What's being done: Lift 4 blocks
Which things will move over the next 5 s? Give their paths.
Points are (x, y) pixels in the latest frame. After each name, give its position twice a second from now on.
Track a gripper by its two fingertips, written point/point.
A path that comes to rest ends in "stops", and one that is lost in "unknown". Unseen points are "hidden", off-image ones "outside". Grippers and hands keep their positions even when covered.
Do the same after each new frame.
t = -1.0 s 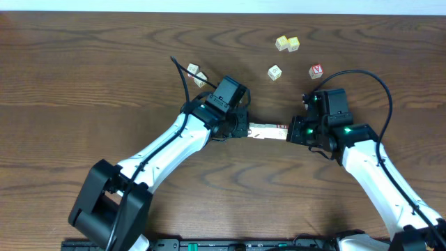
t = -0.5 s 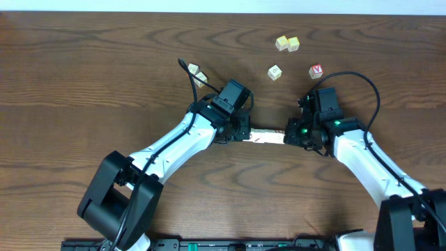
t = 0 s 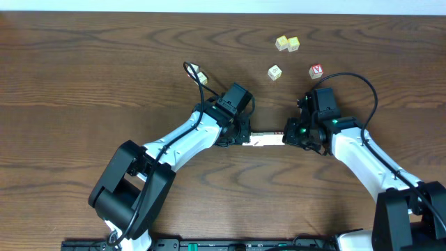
robot's left gripper: (241, 137)/(242, 137) (241, 136)/(242, 136) (241, 138)/(242, 138) (243, 138)/(244, 138) (216, 137)/(217, 137) (132, 136)/(160, 127) (124, 141)/(154, 132) stops
robot's right gripper: (285, 136)/(285, 136) (284, 137)/(284, 137) (283, 139)/(283, 139) (285, 138)/(285, 138) (307, 129)/(309, 130) (319, 148)/(356, 158) (322, 164)/(358, 184) (337, 139)/(372, 153) (324, 142)/(361, 141) (319, 143)/(354, 142) (320, 143)/(355, 142)

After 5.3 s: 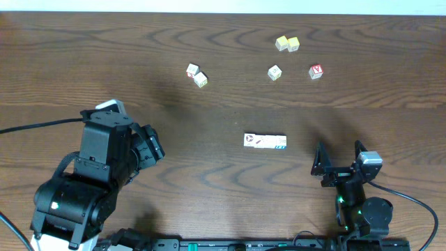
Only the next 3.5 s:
robot's left gripper: (124, 142)/(155, 132) (121, 156)/(151, 153) (133, 142)/(162, 147) (137, 141)/(165, 146) (128, 142)/(156, 143) stops

